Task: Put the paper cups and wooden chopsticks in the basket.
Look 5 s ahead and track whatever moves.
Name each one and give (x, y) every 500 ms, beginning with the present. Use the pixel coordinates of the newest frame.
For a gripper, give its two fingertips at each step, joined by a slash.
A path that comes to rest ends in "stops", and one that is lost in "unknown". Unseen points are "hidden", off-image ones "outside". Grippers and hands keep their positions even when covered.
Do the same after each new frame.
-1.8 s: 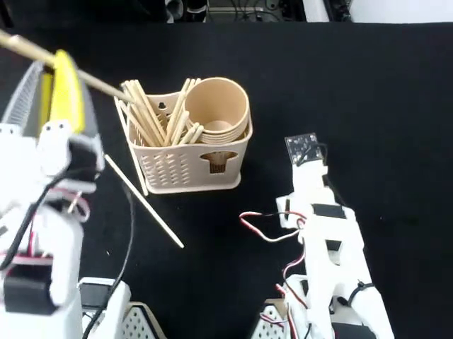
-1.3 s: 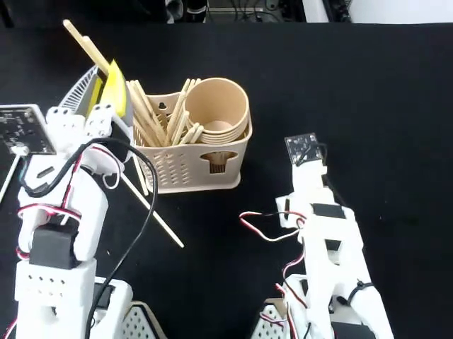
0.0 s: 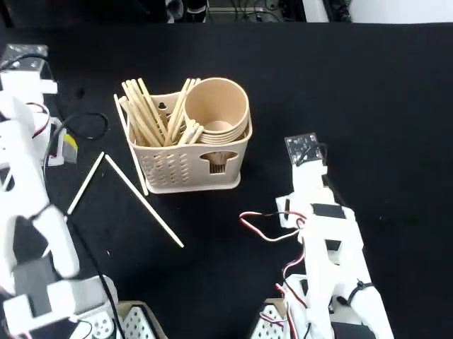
wooden chopstick: (73, 205) (73, 205) hidden hidden (45, 129) (81, 117) (127, 102) (141, 109) (147, 121) (150, 126) (150, 126)
left gripper: (39, 150)/(72, 155) (64, 183)/(89, 187) (67, 180)/(83, 183) (57, 158)/(68, 158) (35, 119)/(47, 115) (69, 100)/(79, 96) (116, 87)/(125, 82) (86, 112)/(102, 111) (37, 147)/(63, 151) (7, 173)/(34, 177) (0, 181)/(25, 184)

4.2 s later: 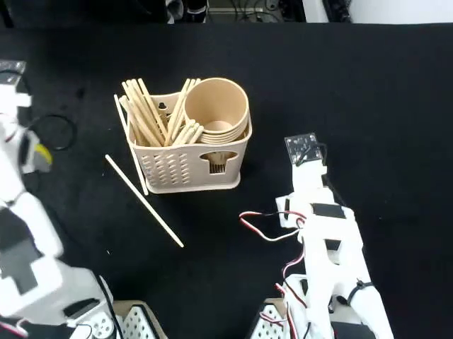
wooden chopstick: hidden (1, 196) (1, 196) (8, 200) (32, 183) (67, 124) (103, 70) (143, 95) (156, 115) (161, 119) (161, 119)
left gripper: (18, 161)/(47, 167) (0, 181)/(25, 184) (0, 181)/(26, 184) (9, 177)/(19, 177) (20, 157)/(29, 157) (46, 94)/(57, 92) (80, 46)/(94, 42) (123, 65)/(140, 63) (106, 88)/(138, 86) (60, 115)/(98, 113) (63, 142)/(96, 139)

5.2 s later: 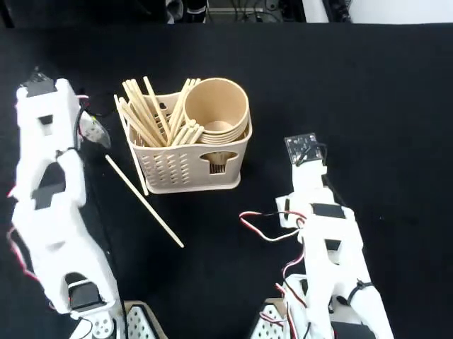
wooden chopstick: (144, 201) (131, 202) (108, 186) (53, 108) (49, 77) (101, 98) (111, 95) (139, 87) (152, 83) (154, 94) (167, 112)
left gripper: (79, 153)/(109, 148) (85, 153)/(103, 149) (75, 137)/(84, 135) (18, 74)/(28, 71) outside (76, 52)/(86, 49) (51, 71)/(62, 69) (89, 68)/(100, 67) (111, 49)/(122, 49) (126, 45)/(136, 44) (141, 49)/(167, 49)

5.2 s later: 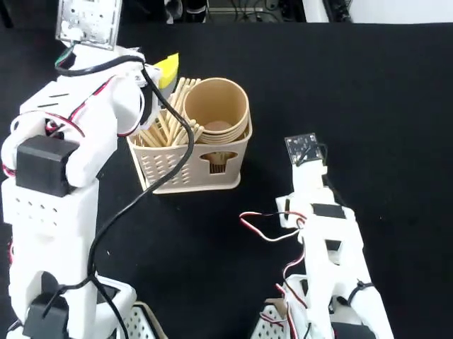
wooden chopstick: (131, 145) (131, 145) (131, 145) (131, 145) (131, 145) (128, 146) (69, 133) (40, 134) (47, 130) (63, 107) (108, 80)
left gripper: (140, 51)/(178, 53) (99, 62)/(134, 62) (58, 73)/(91, 71) (78, 94)/(104, 91) (97, 115)/(118, 112) (110, 117)/(120, 114) (48, 111)/(57, 107) (12, 100)/(21, 96) (16, 84)/(26, 79) (40, 94)/(55, 89) (88, 59)/(101, 54)

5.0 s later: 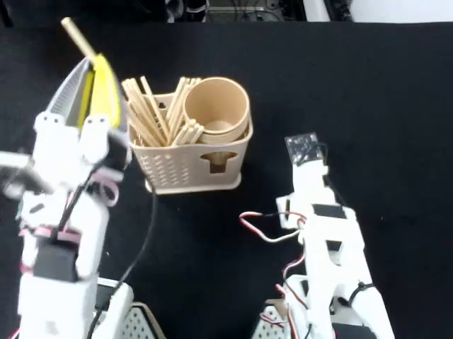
wooden chopstick: (108, 80) (132, 75) (165, 81) stops
left gripper: (88, 59)/(101, 54) (117, 52)/(127, 50) (142, 105)/(171, 103) (122, 150)/(145, 148) (102, 194)/(119, 192) (91, 220)/(103, 219) stops
right gripper: (310, 206)/(299, 208) (310, 206)/(299, 208) (310, 206)/(299, 208) (307, 215)/(295, 218) (303, 225)/(292, 227) (302, 233)/(290, 236) (302, 240)/(290, 243) stops

